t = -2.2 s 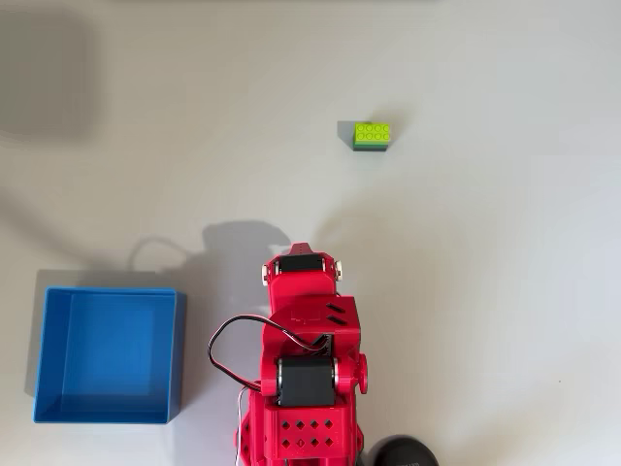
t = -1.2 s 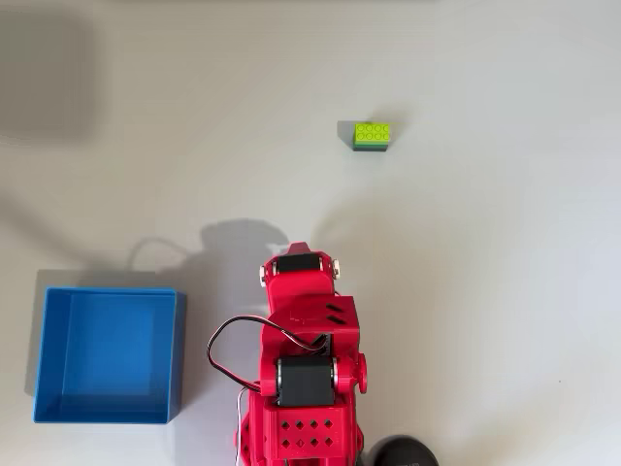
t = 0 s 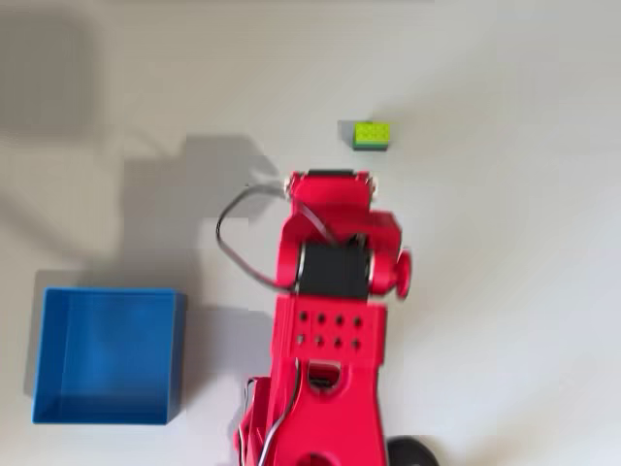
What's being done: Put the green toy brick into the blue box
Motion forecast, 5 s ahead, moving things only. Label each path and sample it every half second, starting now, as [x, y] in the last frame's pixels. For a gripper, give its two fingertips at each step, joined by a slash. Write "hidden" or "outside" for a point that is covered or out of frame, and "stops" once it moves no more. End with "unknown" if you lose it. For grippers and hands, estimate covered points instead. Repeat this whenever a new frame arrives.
red robot gripper: [327, 198]/[326, 216] [363, 134]/[357, 177] [376, 115]/[368, 163] [380, 110]/[371, 158] [377, 115]/[369, 155] [374, 122]/[368, 152] [371, 123]/[366, 150] [357, 121]/[353, 148] [305, 139]/[305, 165] [213, 203]/[221, 225] [119, 284]/[137, 300]

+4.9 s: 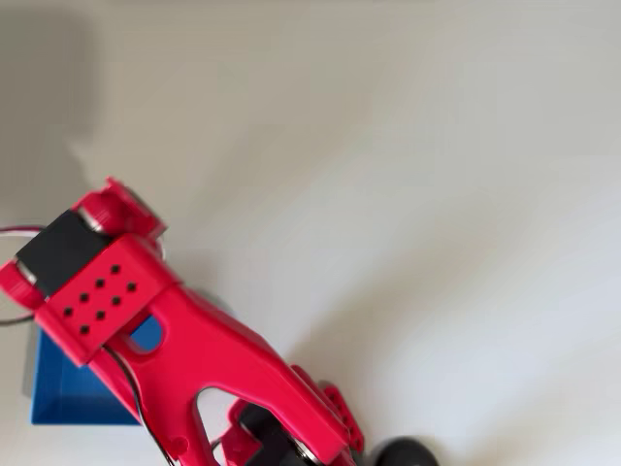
green toy brick: hidden hidden [103, 340] hidden [144, 346] stops
red robot gripper: [126, 273]/[144, 289] [88, 330]/[111, 342] [91, 334]/[114, 346] [91, 326]/[115, 340] [86, 324]/[121, 342] [107, 284]/[139, 308] [136, 236]/[160, 264] [164, 187]/[181, 220] [258, 185]/[261, 204] [276, 224]/[278, 237] [282, 238]/[284, 249]

